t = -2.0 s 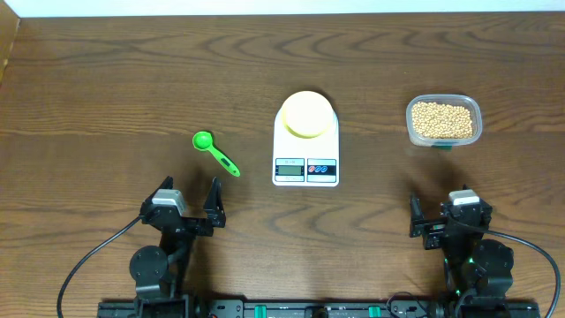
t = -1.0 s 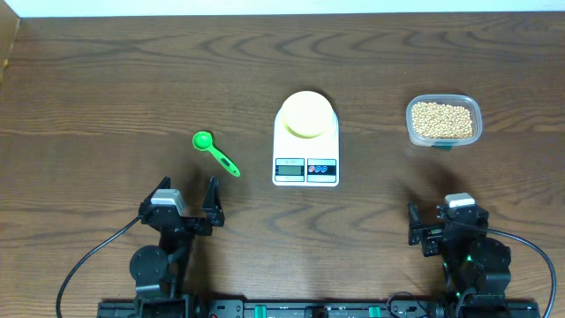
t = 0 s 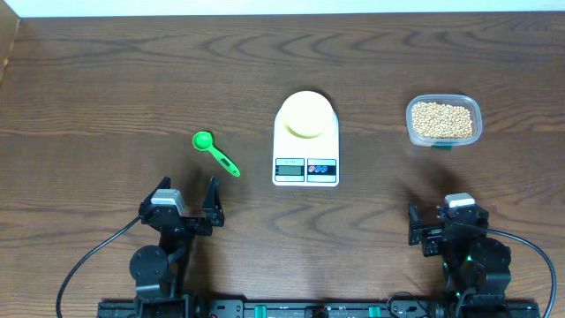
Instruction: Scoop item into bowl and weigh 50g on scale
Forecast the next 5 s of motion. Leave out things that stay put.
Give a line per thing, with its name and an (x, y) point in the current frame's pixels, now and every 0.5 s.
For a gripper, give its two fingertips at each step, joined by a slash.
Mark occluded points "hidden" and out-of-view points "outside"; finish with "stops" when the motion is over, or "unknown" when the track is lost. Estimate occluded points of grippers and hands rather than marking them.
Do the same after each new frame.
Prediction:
robot's left gripper: (170, 179)/(213, 180) (170, 179)/(213, 180) (170, 179)/(213, 180) (173, 178)/(217, 182) (131, 90)/(185, 89) (163, 112)/(206, 106) (165, 129)/(206, 123) (158, 141)/(199, 136) (158, 140)/(198, 136) (163, 144)/(202, 140) (163, 140)/(202, 136)
robot's right gripper: (410, 205)/(457, 197) (410, 205)/(457, 197) (410, 203)/(458, 196) (402, 192)/(449, 177) (437, 134)/(500, 121) (394, 117)/(437, 108) (370, 131)/(402, 122) (370, 135)/(402, 123) (366, 136)/(396, 124) (364, 137)/(391, 126) (363, 137)/(391, 127)

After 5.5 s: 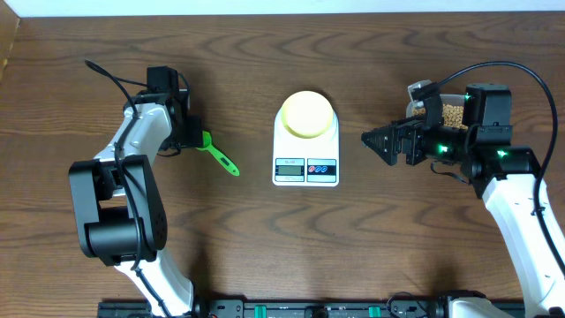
green measuring scoop: (214, 152) (209, 149) (208, 148) (211, 145) (217, 104) (289, 88) (347, 93) (354, 95) (354, 98) stops
robot's left gripper: (173, 141)/(195, 139) (181, 140)/(187, 140) (183, 140)/(185, 140) (185, 138)/(186, 138) (185, 107)/(186, 106) (274, 87)/(275, 86) (319, 94)/(320, 94) (326, 97)/(327, 97) stops
robot's right gripper: (363, 137)/(390, 127) (363, 136)/(390, 127) (363, 136)/(391, 127) (363, 136)/(391, 127) (362, 126)/(388, 118) (361, 111)/(381, 109) (362, 109)/(377, 104) (364, 109)/(375, 104) (367, 106)/(374, 102) (368, 109)/(374, 106) (371, 107)/(371, 107)

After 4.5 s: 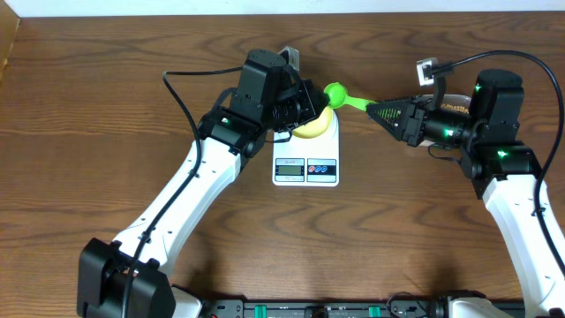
green measuring scoop: (355, 102) (357, 102) (371, 104) (401, 105) (438, 110) (450, 111) stops
robot's left gripper: (326, 99)/(327, 98) (326, 98)/(327, 97) (321, 100)/(333, 96) (298, 118)/(312, 119) (245, 106)/(262, 106) (241, 132)/(263, 134) (299, 168)/(317, 176) (310, 170)/(327, 179) stops
robot's right gripper: (368, 109)/(374, 106) (371, 107)/(371, 107) (376, 110)/(376, 110) (401, 114)/(401, 114) (442, 115)/(442, 115) (449, 115)/(449, 115) (450, 117)/(450, 117) stops

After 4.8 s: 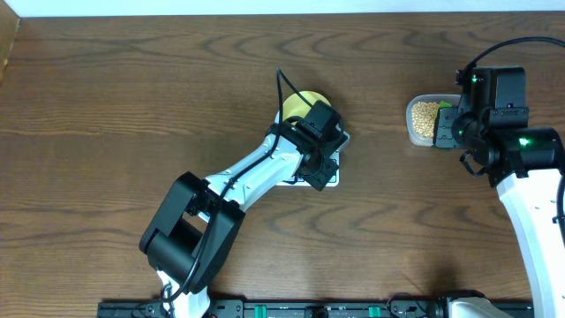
robot's left gripper: (312, 167)/(328, 179) (312, 168)/(328, 179) (316, 171)/(332, 183) (315, 169)/(330, 182) (313, 169)/(329, 181) (313, 169)/(328, 181) (312, 170)/(328, 183) (312, 171)/(328, 183) (310, 174)/(328, 187) (307, 156)/(328, 171) (270, 166)/(299, 183)

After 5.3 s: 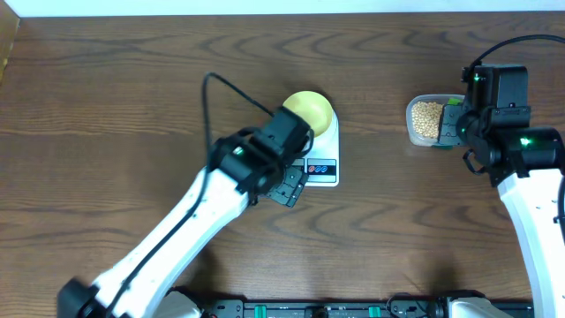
green measuring scoop: (459, 112) (465, 109) (469, 104) (471, 98) (471, 96) (468, 99) (463, 104) (460, 109) stops
robot's left gripper: (262, 170)/(293, 187) (246, 163)/(291, 185) (246, 163)/(291, 185) (246, 163)/(291, 185) (255, 158)/(299, 179) (280, 178)/(319, 197) (302, 177)/(339, 192) (309, 169)/(342, 191) stops
robot's right gripper: (458, 117)/(458, 117) (463, 113)/(463, 113) (466, 109)/(466, 109) (480, 99)/(480, 99) (472, 97)/(472, 97) (467, 102)/(467, 102) (458, 111)/(458, 111) stops

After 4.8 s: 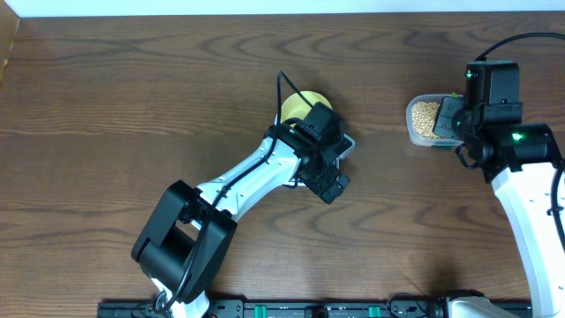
robot's left gripper: (311, 168)/(340, 193) (312, 168)/(341, 193) (311, 170)/(340, 195) (312, 169)/(341, 194) (313, 170)/(342, 195) (313, 170)/(342, 195) (310, 177)/(338, 201) (307, 157)/(339, 185) (272, 167)/(309, 193) (240, 163)/(282, 184) (256, 168)/(297, 190)

